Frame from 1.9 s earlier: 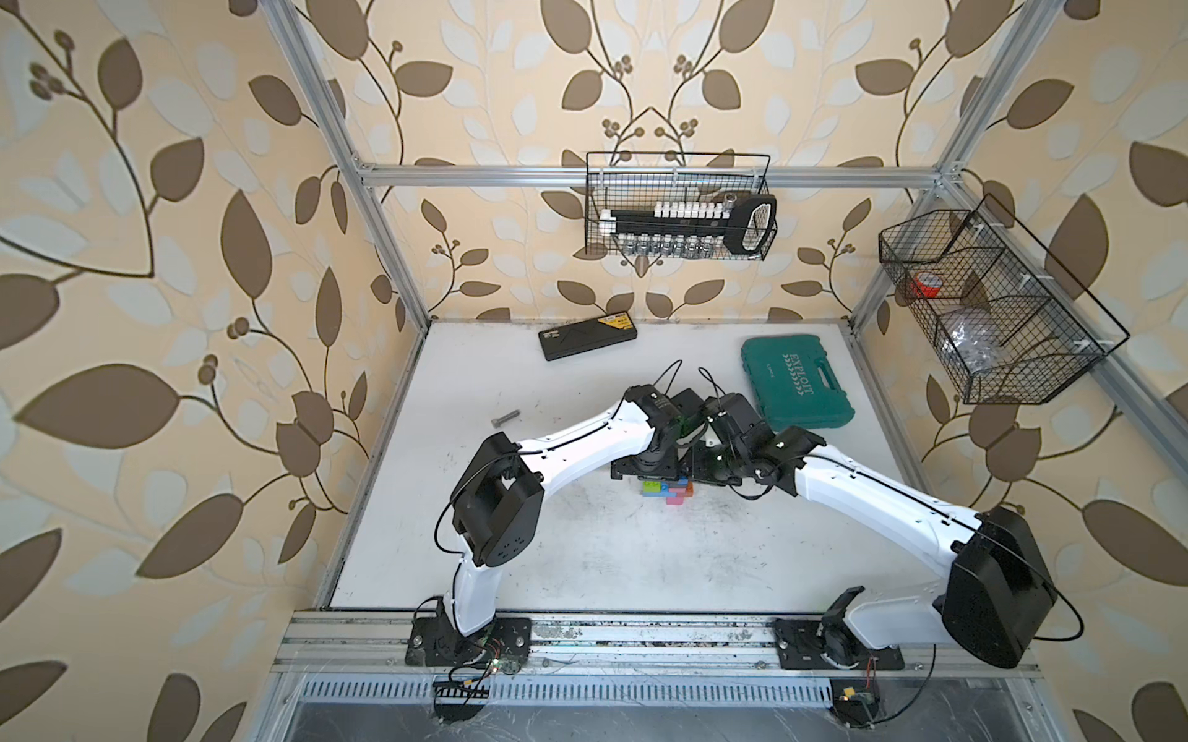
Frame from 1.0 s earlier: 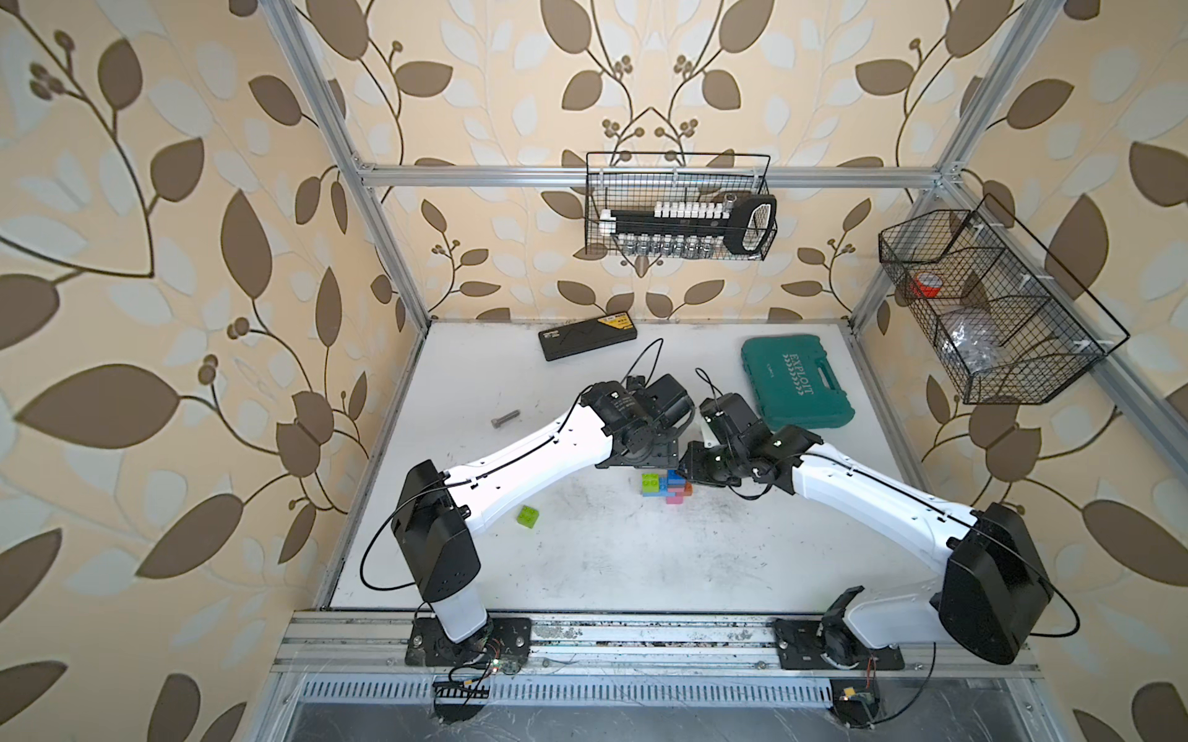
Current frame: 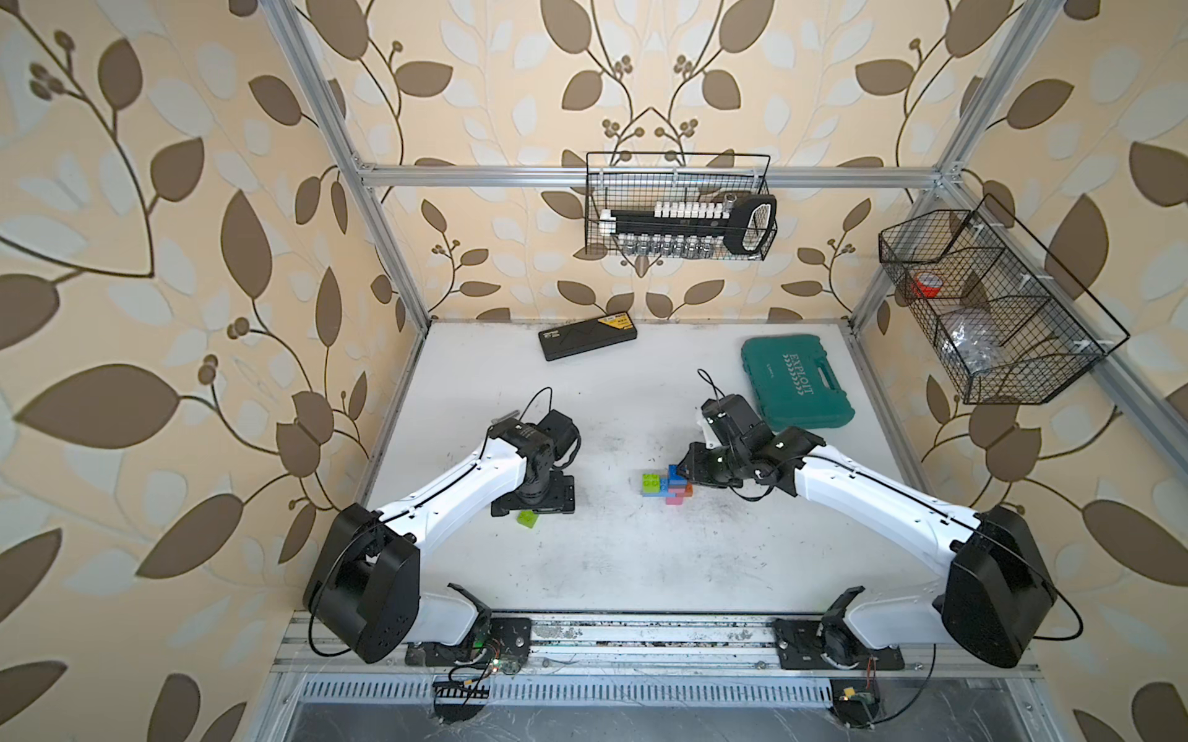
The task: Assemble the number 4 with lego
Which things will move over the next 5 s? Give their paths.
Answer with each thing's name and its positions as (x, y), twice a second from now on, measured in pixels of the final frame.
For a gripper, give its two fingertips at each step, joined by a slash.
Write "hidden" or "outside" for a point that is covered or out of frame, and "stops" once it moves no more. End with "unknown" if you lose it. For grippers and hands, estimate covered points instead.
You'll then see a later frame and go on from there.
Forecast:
robot's left gripper: (510, 510)/(560, 508) (523, 517)/(567, 513) (532, 519)/(567, 515) (532, 518)/(560, 513) (534, 515)/(558, 512) (535, 514)/(555, 510) (539, 514)/(554, 511) (536, 516)/(557, 513) (537, 518)/(557, 515) (538, 516)/(556, 513) (545, 511)/(560, 509)

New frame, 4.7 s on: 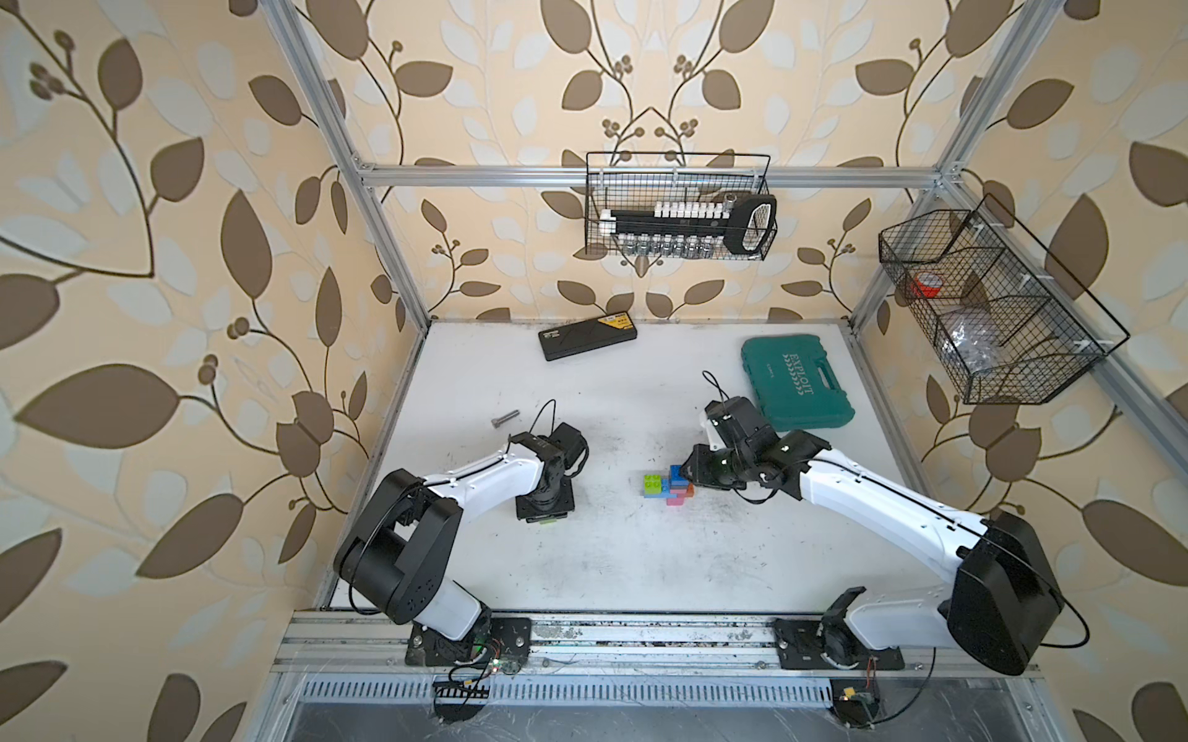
robot's left gripper: (540, 516)/(555, 513) (570, 489)/(585, 487) (620, 472)/(637, 471) (644, 480)/(660, 480) stops

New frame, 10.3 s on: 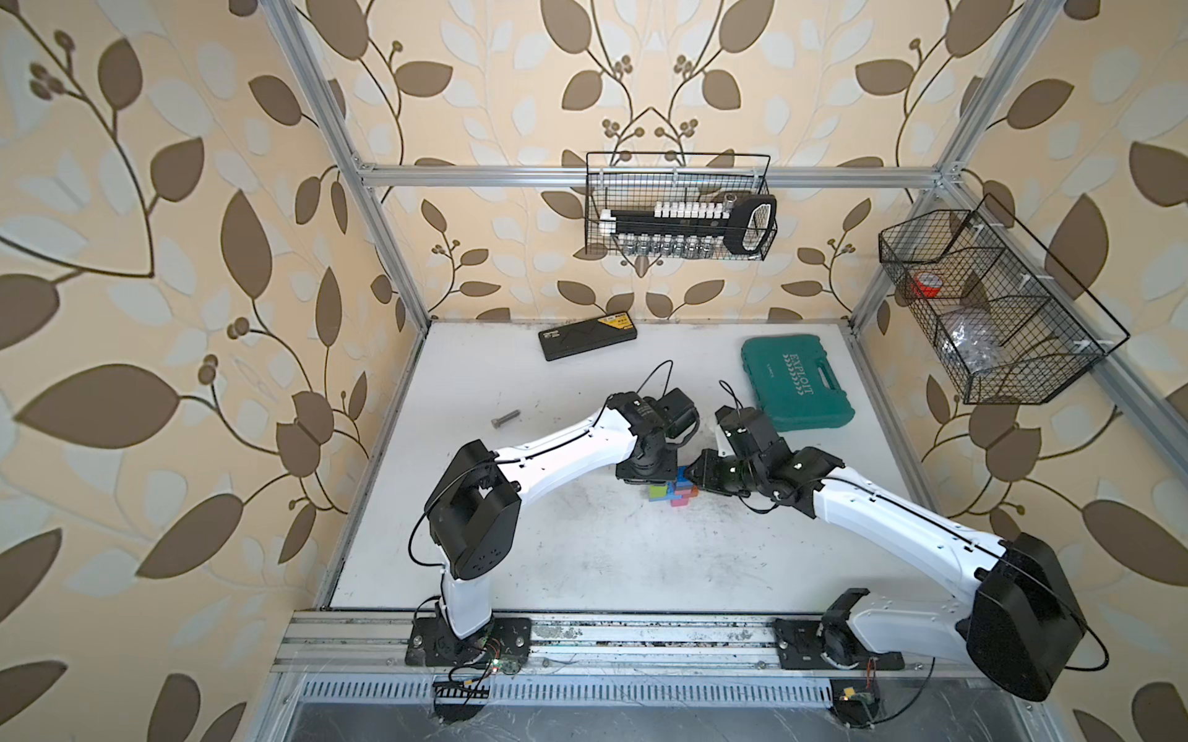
small lime green lego brick: (657, 482) (657, 482) (657, 482) (655, 480) (652, 477) (641, 478) (627, 480) (622, 480) (622, 480) (625, 475) (626, 469)
multicolored lego assembly: (674, 488) (674, 488) (674, 488) (672, 488) (670, 488) (661, 487) (649, 486) stops
robot's left gripper: (646, 479)/(657, 479) (641, 478)/(659, 479) (635, 475)/(660, 476) (631, 457)/(664, 458) (622, 456)/(671, 459) (601, 462)/(653, 464) (547, 484)/(598, 478) stops
robot's right gripper: (687, 475)/(693, 476) (687, 475)/(693, 476) (687, 475)/(693, 476) (688, 476)/(698, 478) (685, 473)/(703, 477) (680, 459)/(703, 462) (668, 479)/(695, 462) (650, 506)/(669, 476) (646, 500)/(661, 477) (645, 494)/(653, 481) (649, 491)/(657, 483)

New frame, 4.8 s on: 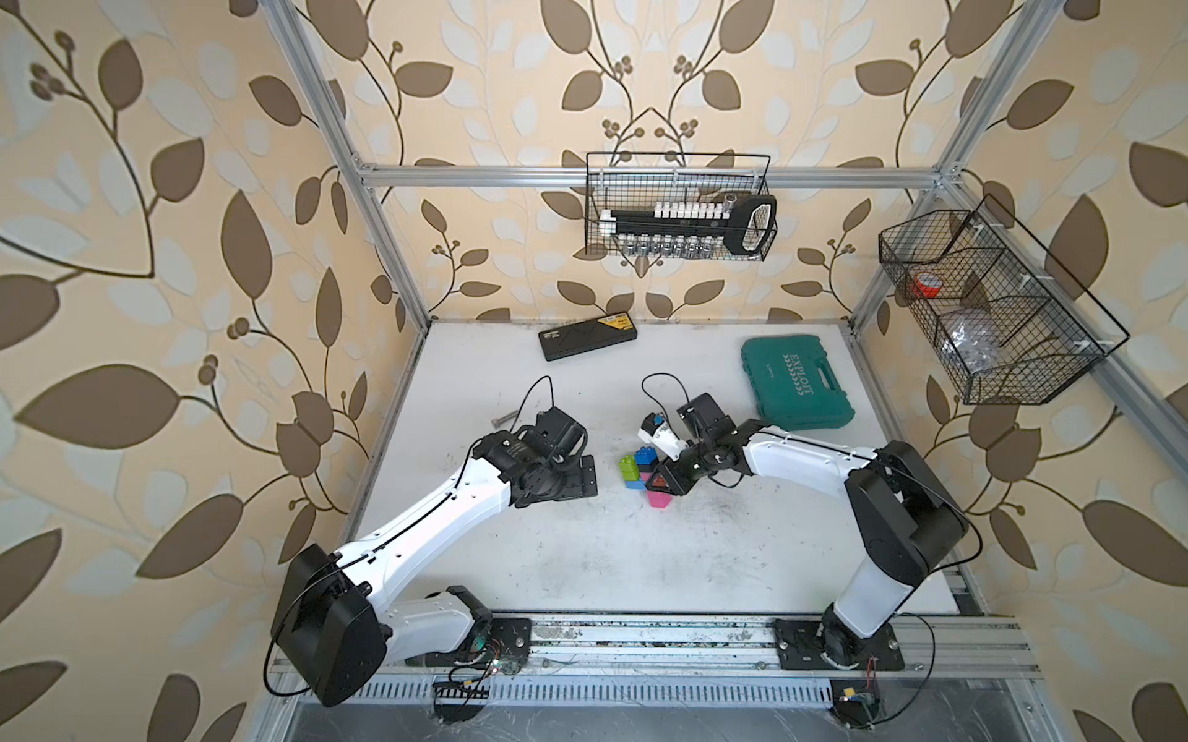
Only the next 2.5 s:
robot's left gripper: (540, 490)/(590, 482) (539, 489)/(589, 481) (537, 484)/(587, 478) (507, 452)/(556, 451) (490, 428)/(536, 429) (488, 432)/(532, 432)
robot's right gripper: (648, 485)/(656, 477) (650, 490)/(662, 482) (655, 475)/(673, 466) (704, 429)/(741, 415) (751, 428)/(795, 424) (759, 424)/(803, 421)

